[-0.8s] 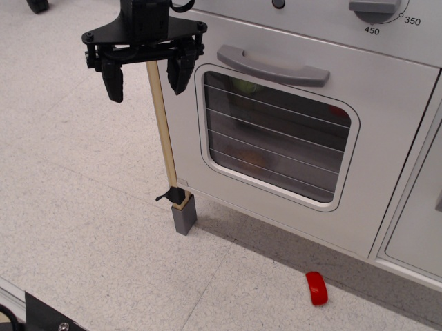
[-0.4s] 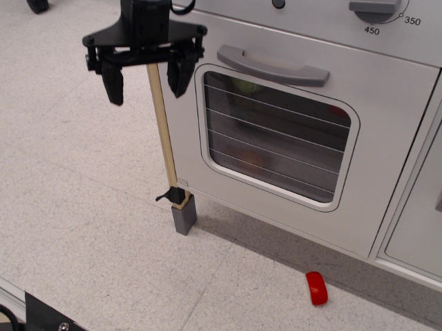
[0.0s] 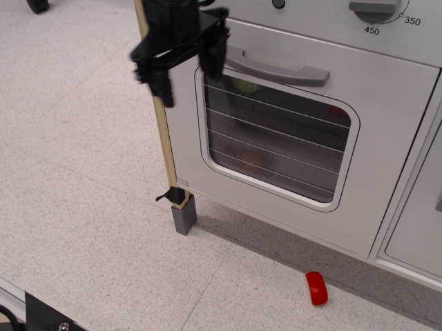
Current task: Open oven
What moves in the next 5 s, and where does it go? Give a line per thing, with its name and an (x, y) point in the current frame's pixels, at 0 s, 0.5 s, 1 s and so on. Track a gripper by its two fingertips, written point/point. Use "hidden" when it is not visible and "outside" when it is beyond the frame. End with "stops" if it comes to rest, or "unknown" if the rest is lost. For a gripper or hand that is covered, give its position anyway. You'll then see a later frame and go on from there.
white oven door with window and gray handle: (284, 127) (284, 127) (284, 127) (282, 129) (272, 142) (257, 155) (269, 146) (271, 144) (272, 143) (259, 153) (223, 176)
black robot gripper: (169, 107)/(215, 79) (203, 105)/(240, 71) (237, 103)/(265, 63) (251, 112)/(275, 69) (233, 127)/(260, 83) (208, 139)/(241, 96) (184, 116)/(221, 74) (257, 107)/(293, 62) (300, 112)/(336, 65) (270, 132)/(309, 87) (198, 140)/(246, 104)

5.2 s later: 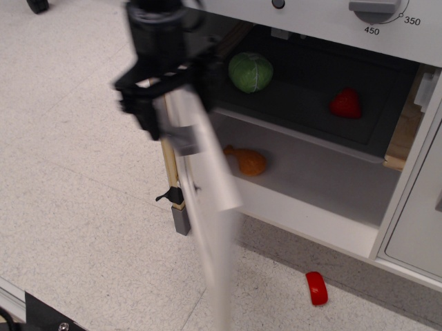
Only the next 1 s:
white oven door with window and gray handle: (200, 189) (138, 194) (128, 196)
black robot gripper: (156, 139)/(209, 112) (84, 89)/(143, 70) (122, 87)/(179, 63)

